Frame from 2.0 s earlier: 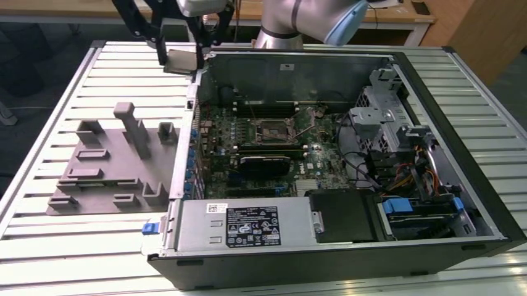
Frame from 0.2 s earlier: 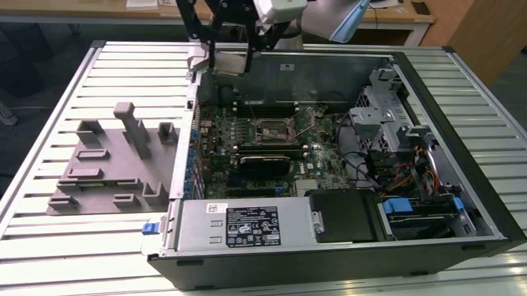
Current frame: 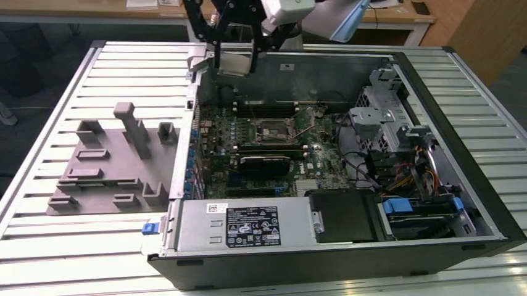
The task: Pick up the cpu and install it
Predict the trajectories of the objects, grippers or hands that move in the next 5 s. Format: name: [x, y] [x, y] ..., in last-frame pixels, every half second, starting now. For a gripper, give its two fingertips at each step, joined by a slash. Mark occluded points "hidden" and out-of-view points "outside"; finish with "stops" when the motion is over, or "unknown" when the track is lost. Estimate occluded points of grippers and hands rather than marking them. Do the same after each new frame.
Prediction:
silver square CPU: [235, 65] [241, 66] [245, 69] [246, 73] [250, 76] [253, 78] [255, 81] [256, 85] [258, 88] [261, 91] [263, 94]
gripper: [249, 69]/[219, 64] [259, 70]/[229, 66] [259, 75]/[230, 70] [261, 78]/[232, 74] [264, 80]/[235, 77] [268, 81]/[239, 79] [269, 85]/[241, 83] [270, 89]/[242, 87] [273, 91]/[245, 90] [275, 94]/[247, 93] [277, 97]/[250, 96]

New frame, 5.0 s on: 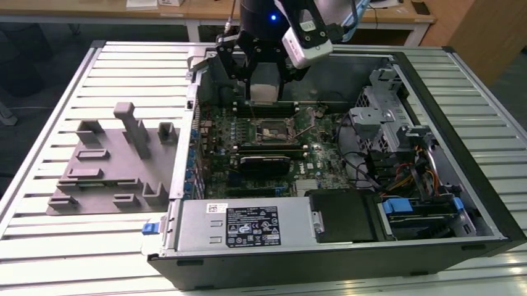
silver square CPU: [263, 94] [268, 98] [272, 100] [277, 102] [276, 100] [276, 99] stops
gripper: [277, 97]/[250, 96] [280, 100]/[254, 99] [286, 103]/[260, 102] [289, 104]/[263, 103] [289, 103]/[264, 103] [289, 102]/[264, 102] [288, 99]/[263, 99] stops

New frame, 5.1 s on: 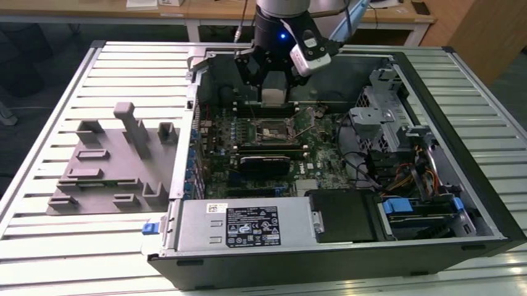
silver square CPU: [273, 98] [274, 100] [275, 103] [275, 105] [275, 108] stops
gripper: [284, 100]/[261, 100] [284, 102]/[261, 102] [286, 103]/[263, 103] [286, 106]/[264, 106] [286, 109]/[264, 110] stops

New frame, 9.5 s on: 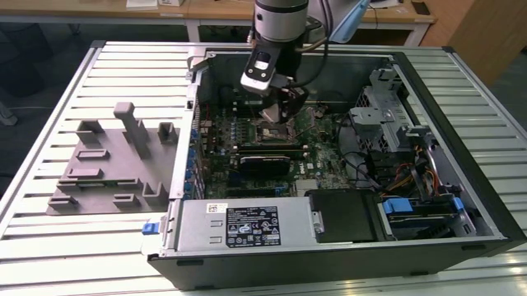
gripper: [282, 122]/[269, 109] [281, 123]/[270, 109] [280, 124]/[271, 110] [279, 125]/[271, 110] [278, 125]/[272, 110] [277, 126]/[273, 111] [275, 127]/[273, 112] [275, 129]/[273, 113] stops

